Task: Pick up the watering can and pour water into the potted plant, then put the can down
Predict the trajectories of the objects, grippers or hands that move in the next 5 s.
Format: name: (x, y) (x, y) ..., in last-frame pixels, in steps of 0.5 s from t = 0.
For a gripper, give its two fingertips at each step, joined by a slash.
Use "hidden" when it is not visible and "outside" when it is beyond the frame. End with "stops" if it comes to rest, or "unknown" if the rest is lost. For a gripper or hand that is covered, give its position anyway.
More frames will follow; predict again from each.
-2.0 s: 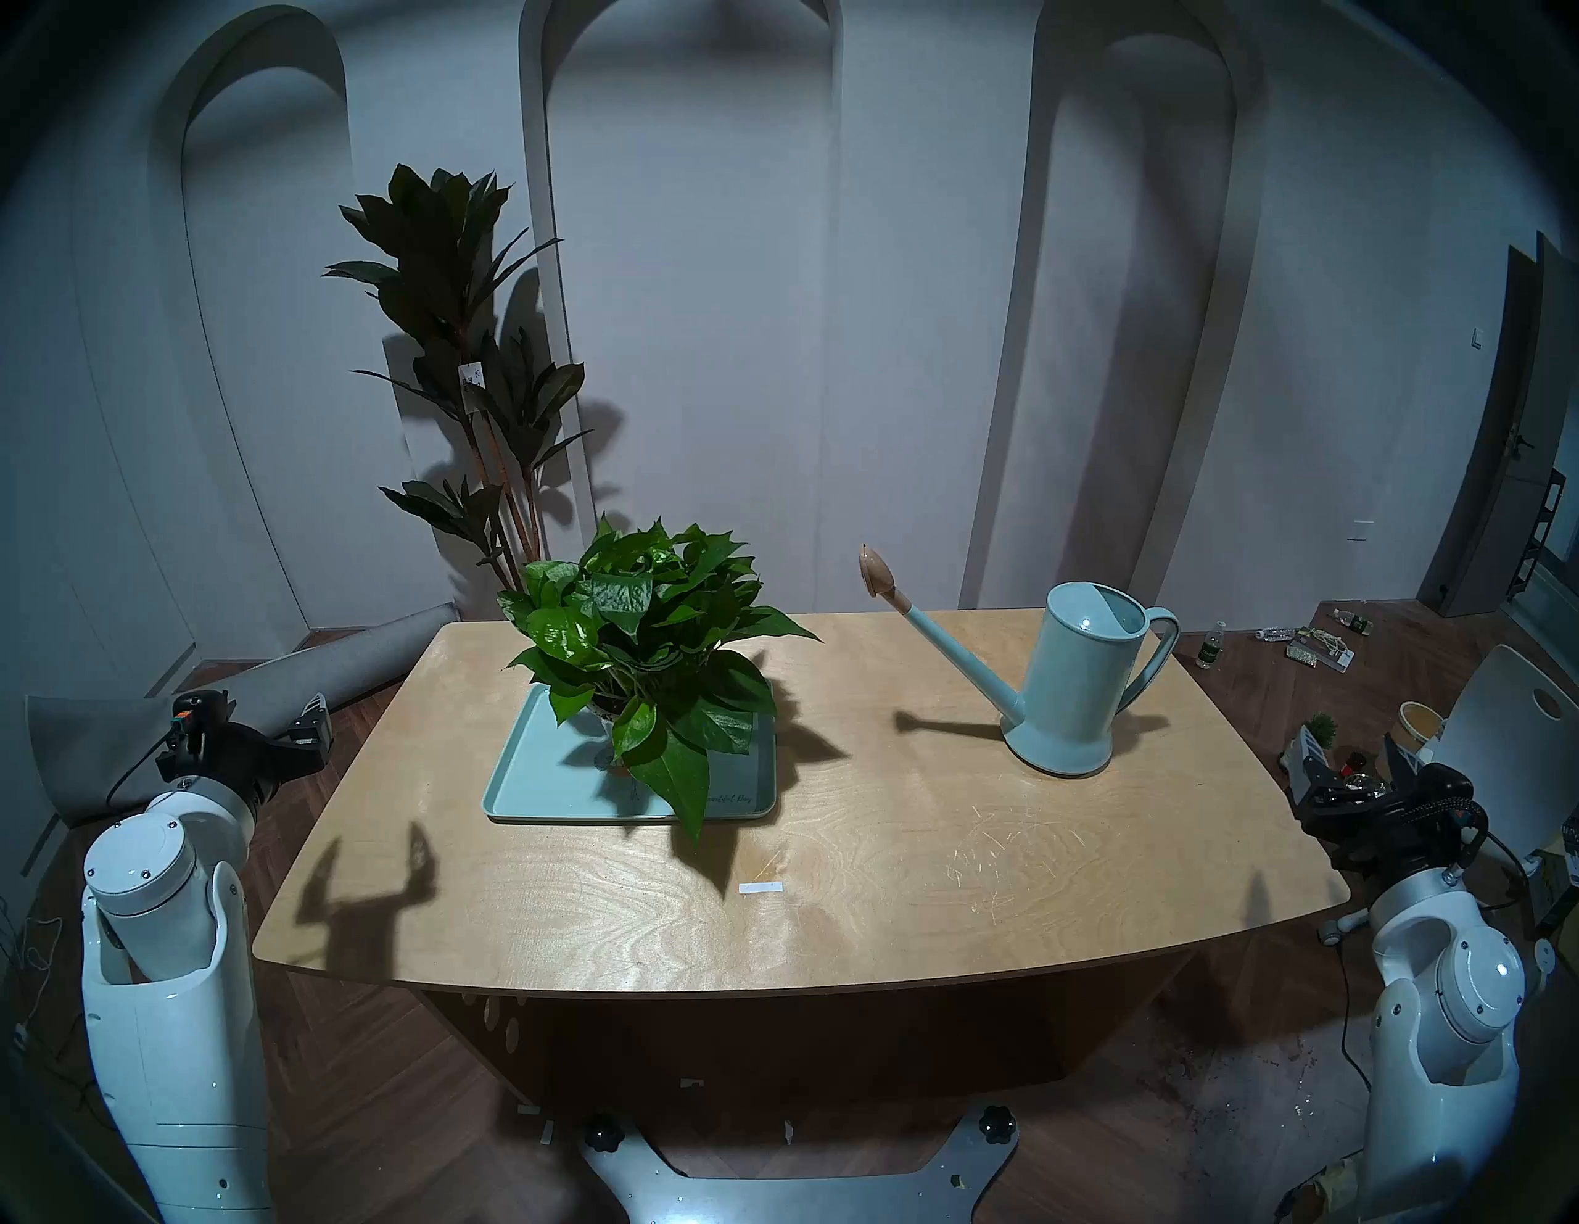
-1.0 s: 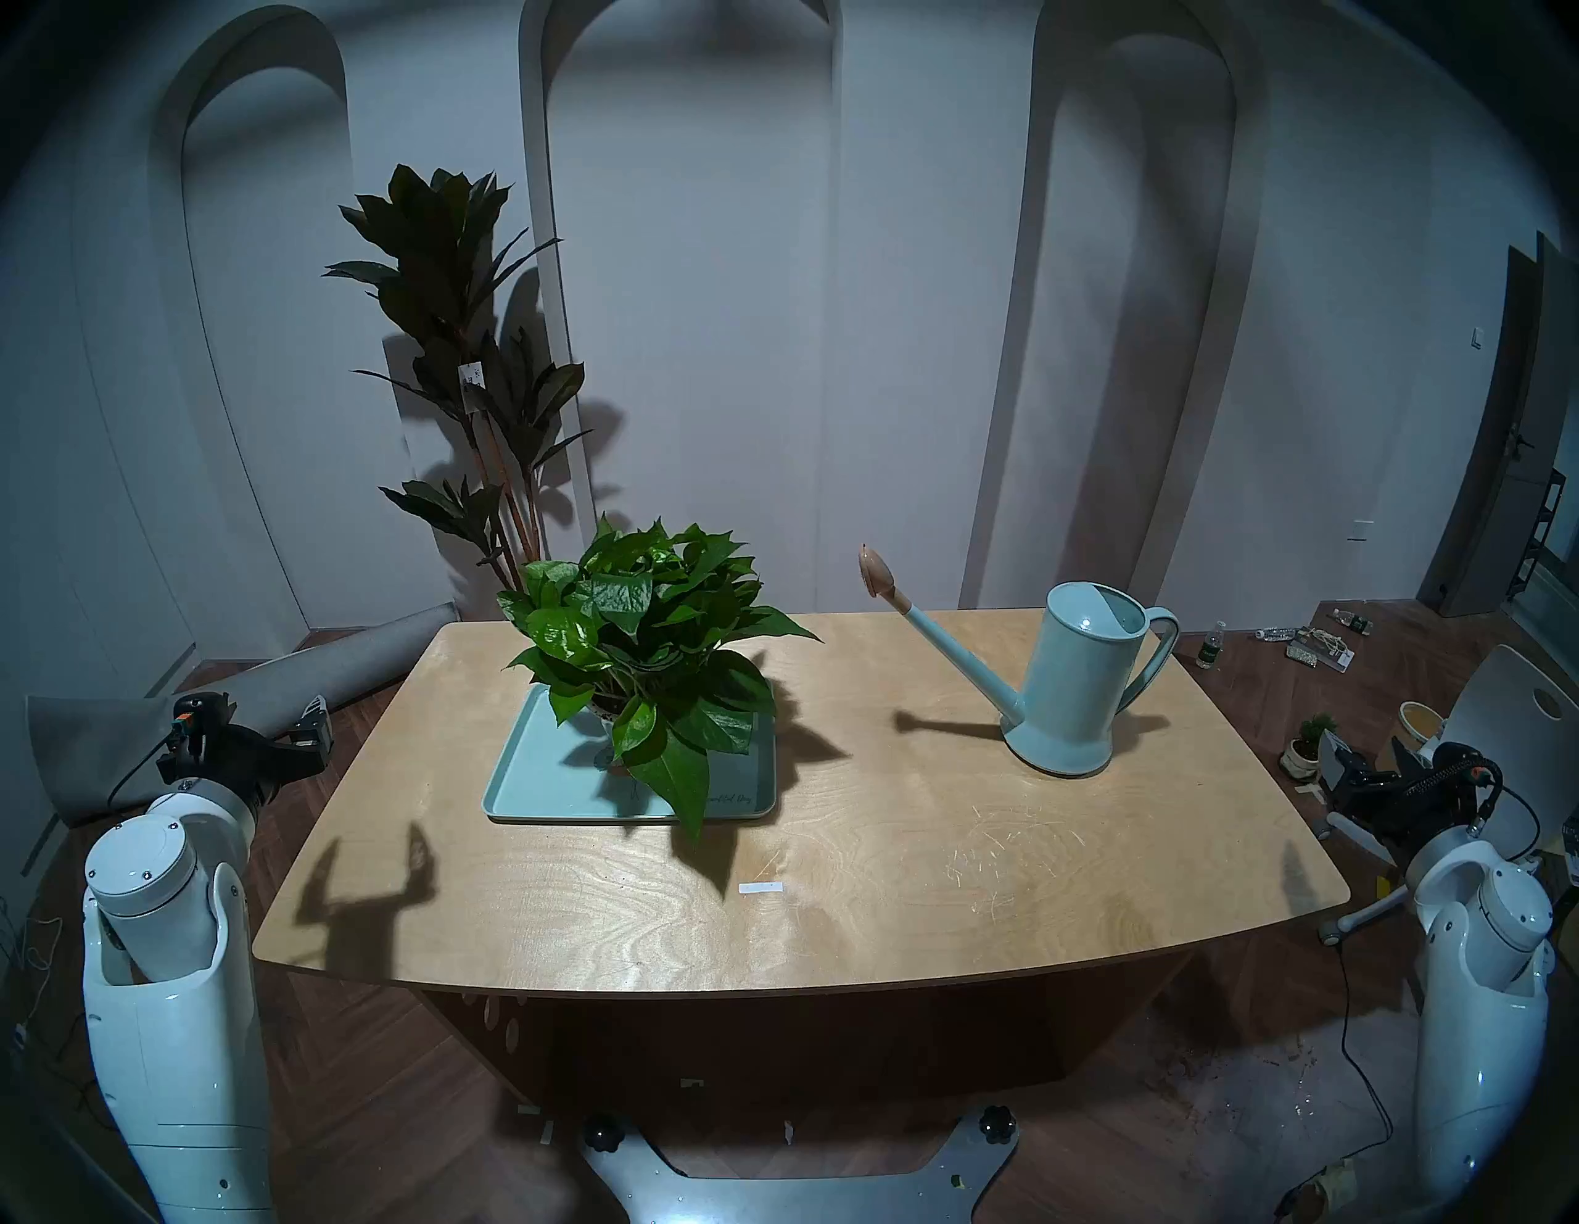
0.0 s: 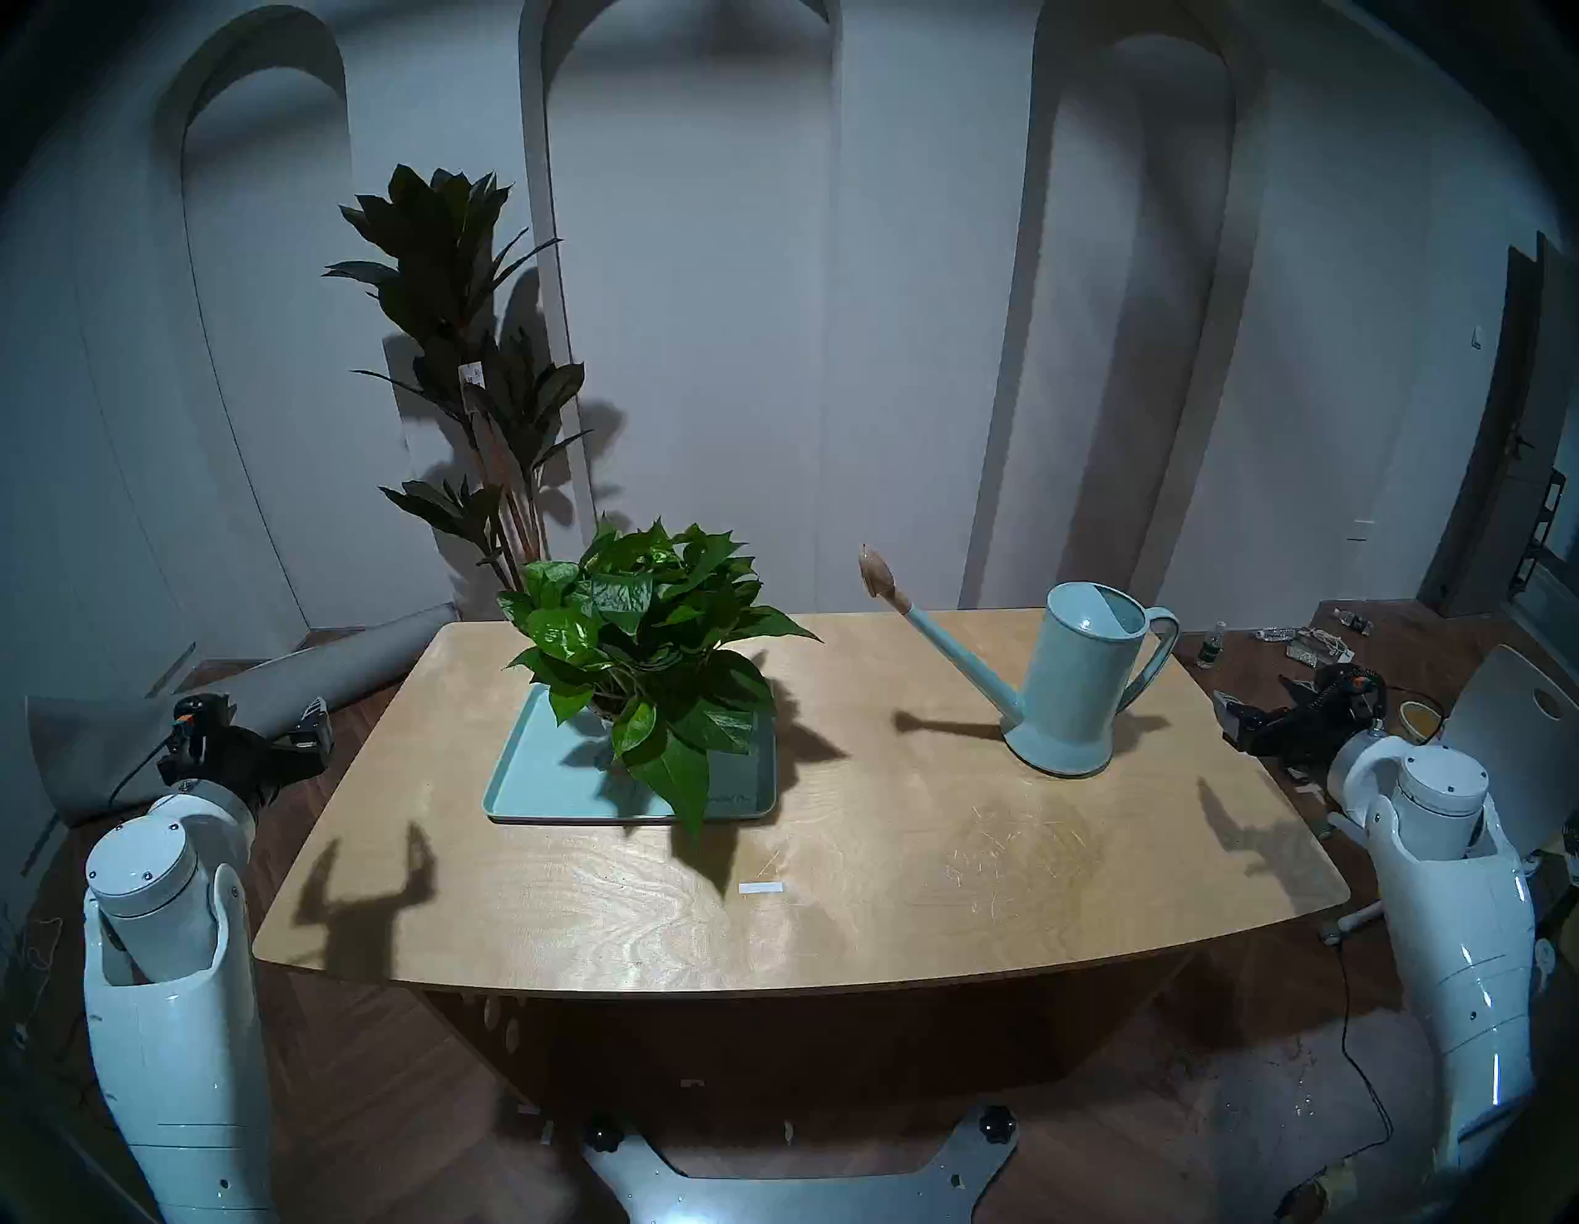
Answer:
light blue watering can: (1066, 679) (1066, 679) (1066, 679) (1066, 679) (1056, 674) (1033, 668) (1034, 669) (1051, 672) (1056, 674) (1047, 673) (1037, 672)
robot's right gripper: (1271, 677)/(1211, 688) (1252, 645)/(1192, 658) (1221, 634)/(1162, 645) (1202, 625)/(1144, 636) (1177, 624)/(1120, 635) (1145, 611)/(1090, 623) (1113, 605)/(1111, 605) (1147, 629)/(1145, 629) (1157, 634)/(1150, 634) (1161, 628)/(1108, 637) (1144, 623)/(1100, 632)

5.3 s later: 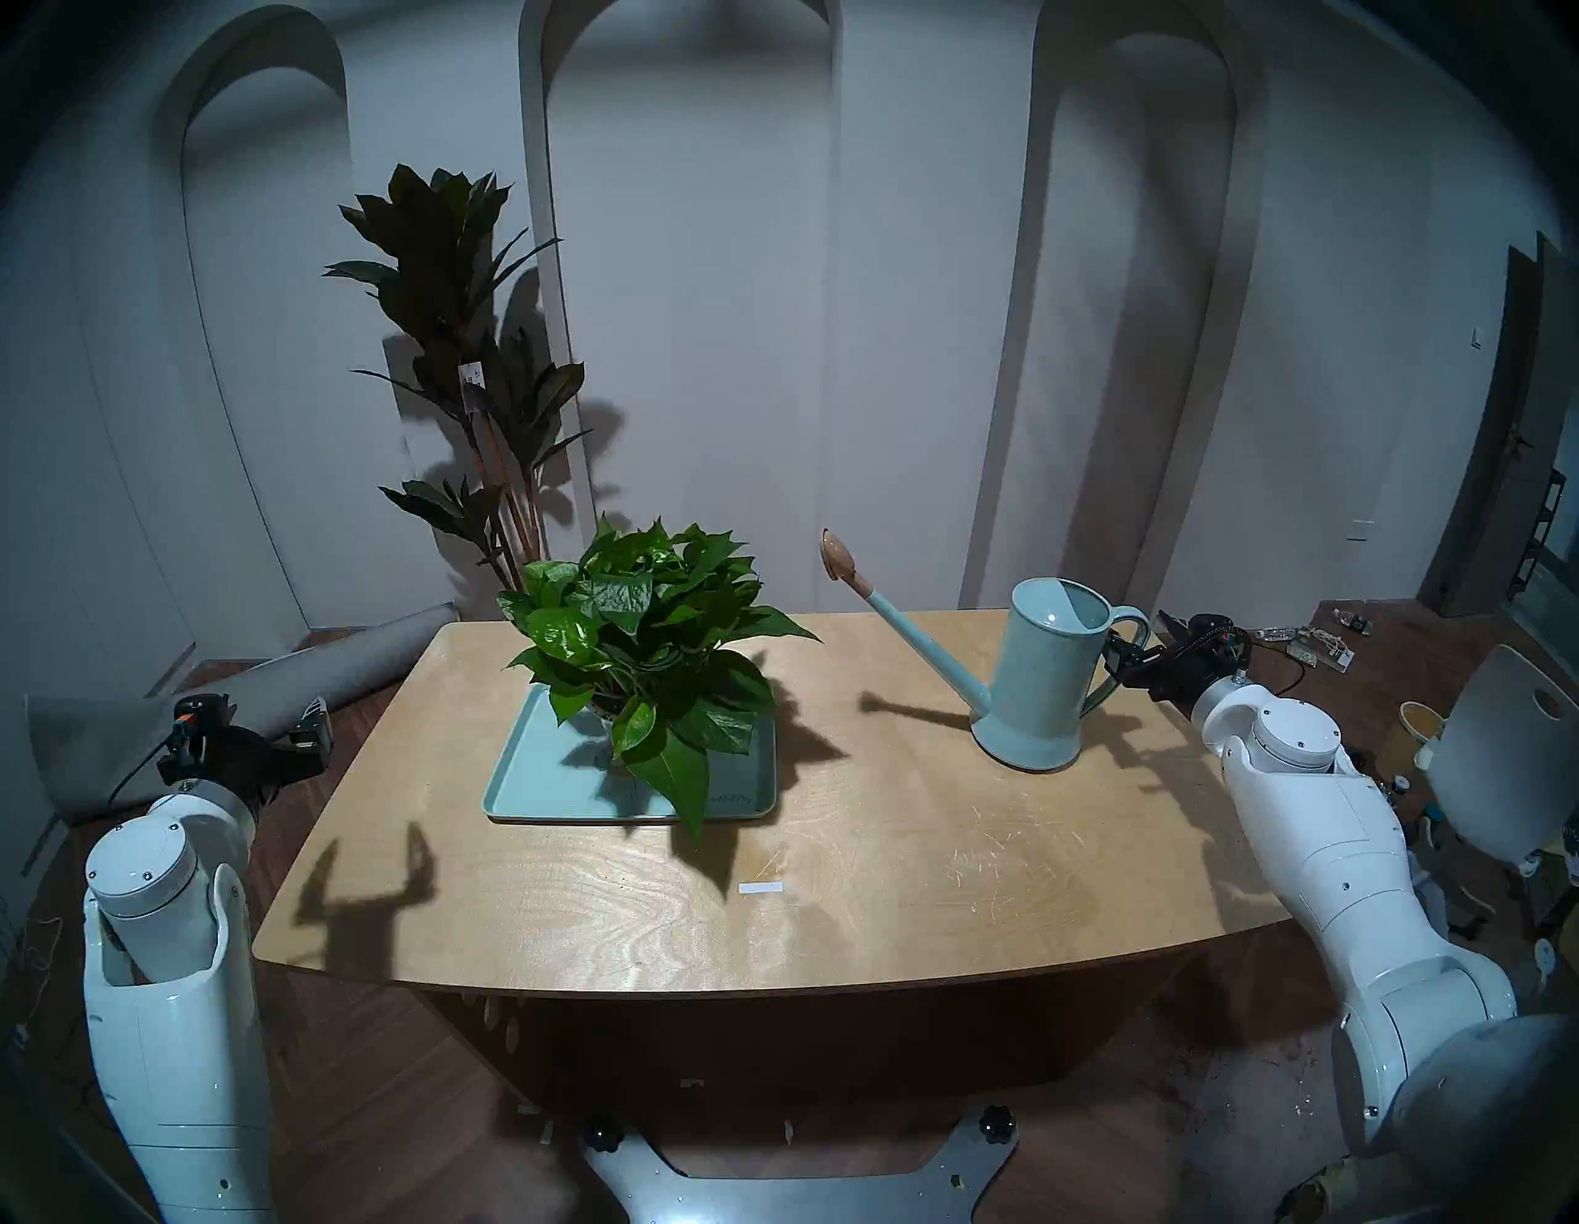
light blue watering can: (1031, 671) (1039, 670) (1043, 668) (1041, 668) (1039, 667) (1039, 662) (1039, 654) (1048, 620) (1050, 583) (1037, 543) (1028, 509)
robot's right gripper: (1150, 613)/(1097, 622) (1131, 616)/(1110, 618) (1115, 610)/(1107, 611) (1107, 591)/(1100, 592) (1113, 586)/(1106, 586) (1123, 596)/(1117, 594) (1125, 573)/(1119, 571) (1139, 536)/(1132, 534) (1145, 488)/(1138, 486) (1124, 437)/(1117, 436) (1102, 388)/(1094, 388)

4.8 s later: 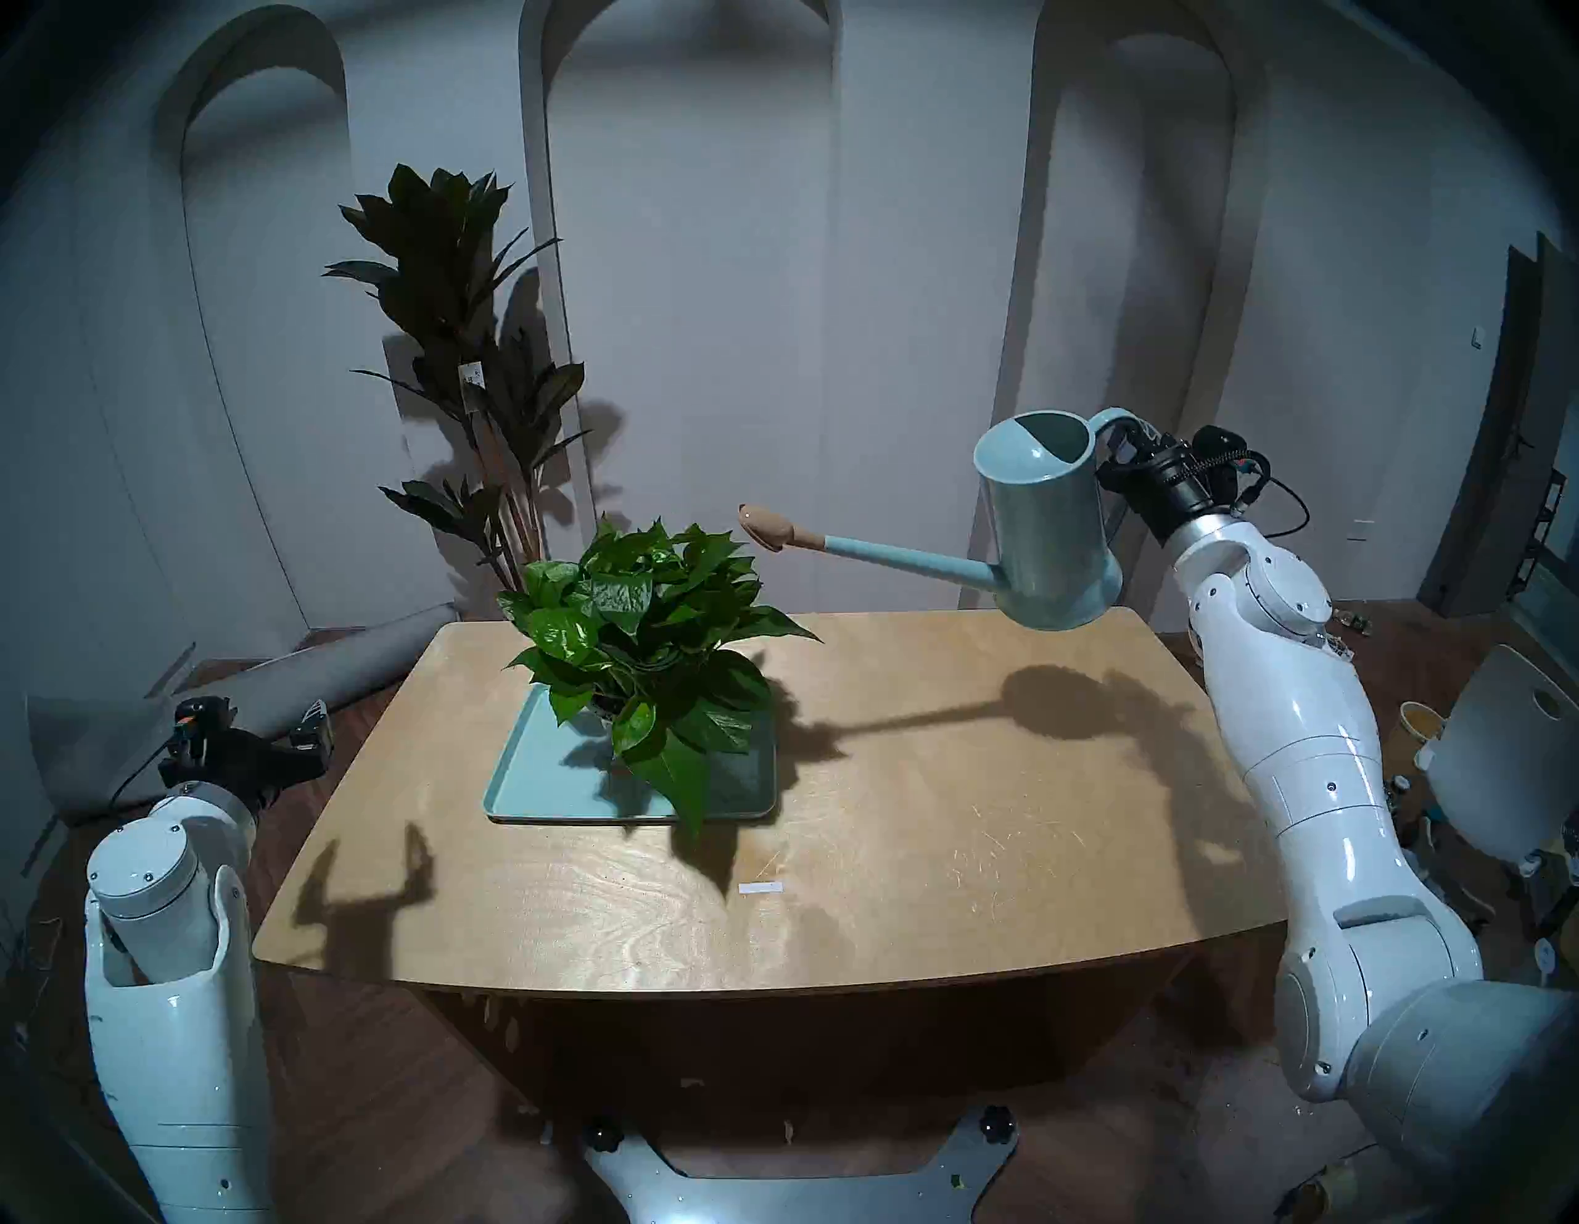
light blue watering can: (1026, 521) (1030, 490) (1033, 460) (1025, 430) (996, 411) (981, 395) (964, 385) (934, 384) (909, 370) (914, 319) (942, 364)
robot's right gripper: (1112, 407)/(1104, 406) (1102, 361)/(1093, 362) (1111, 322)/(1101, 323) (1100, 289)/(1091, 291) (1063, 267)/(1054, 270) (1044, 243)/(1035, 247) (1018, 229)/(1009, 233) (983, 233)/(974, 238) (946, 222)/(938, 227) (957, 157)/(947, 162) (1047, 105)/(1038, 109)

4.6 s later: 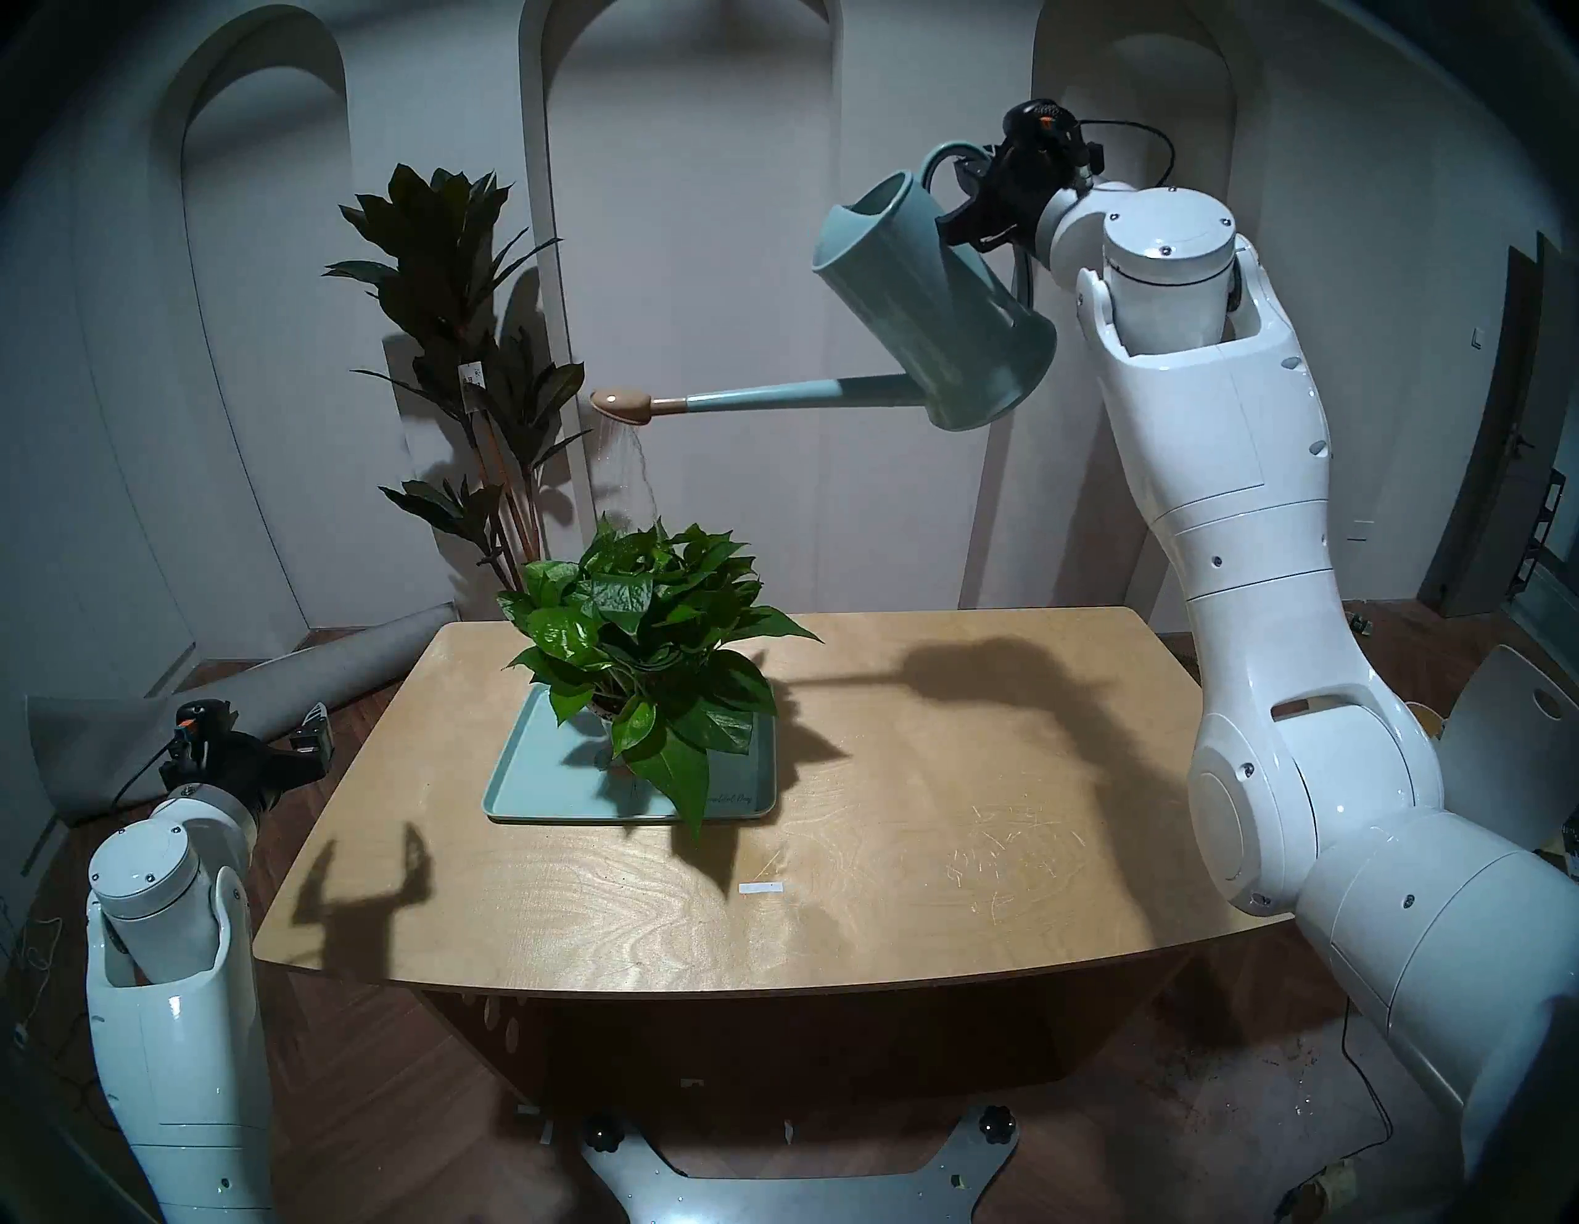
light blue watering can: (915, 308) (948, 378) (981, 448) (991, 497) (1016, 536) (1057, 587) (1067, 642) (1069, 671) stops
robot's right gripper: (967, 141)/(957, 146) (1069, 114)/(1060, 118) (1087, 307)/(1080, 307) (1071, 398)/(1066, 397) (1122, 448)/(1117, 446) (1163, 504)/(1159, 502) (1165, 587)/(1161, 584) (1159, 613)/(1155, 610) (1173, 625)/(1169, 622) stops

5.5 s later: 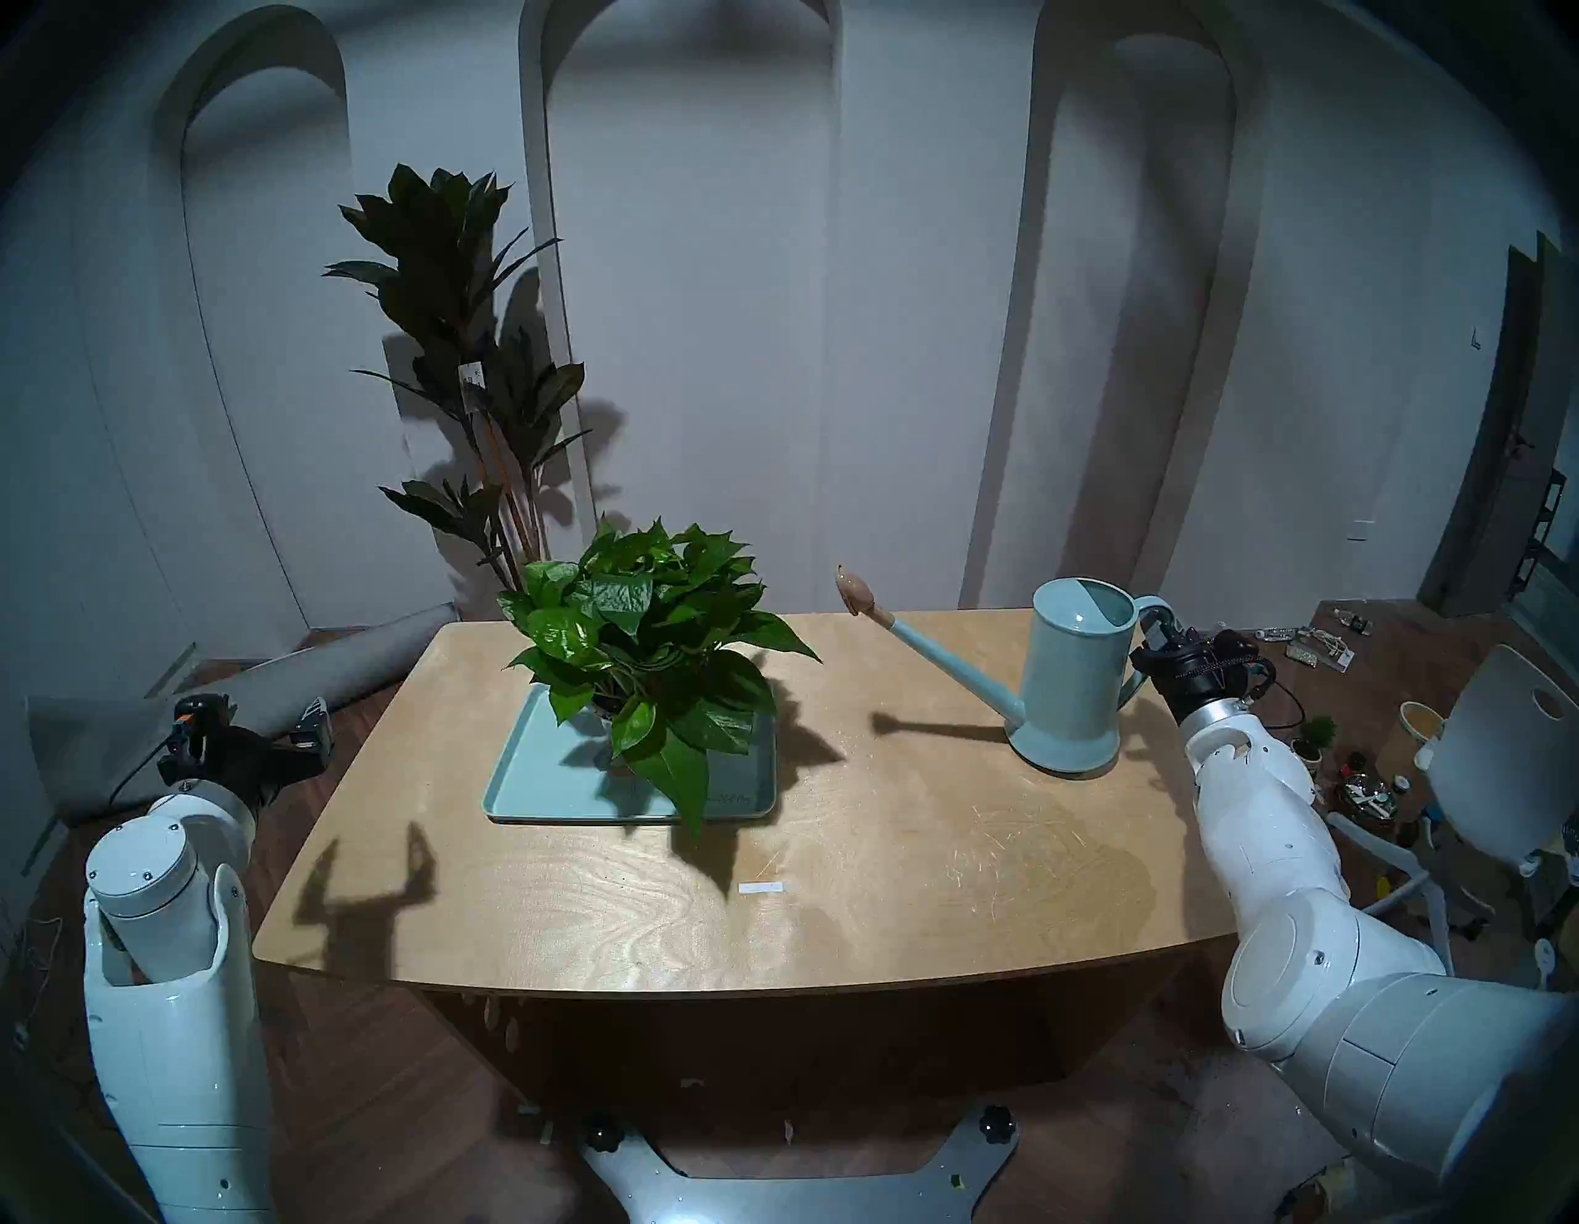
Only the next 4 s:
robot's right gripper: (1142, 598)/(1138, 597) (1146, 619)/(1142, 618) (1167, 628)/(1125, 616) (1174, 641)/(1125, 626) (1191, 673)/(1140, 657) (1162, 685)/(1110, 673) (1167, 683)/(1113, 673) (1192, 706)/(1135, 699) (1231, 689)/(1167, 695)

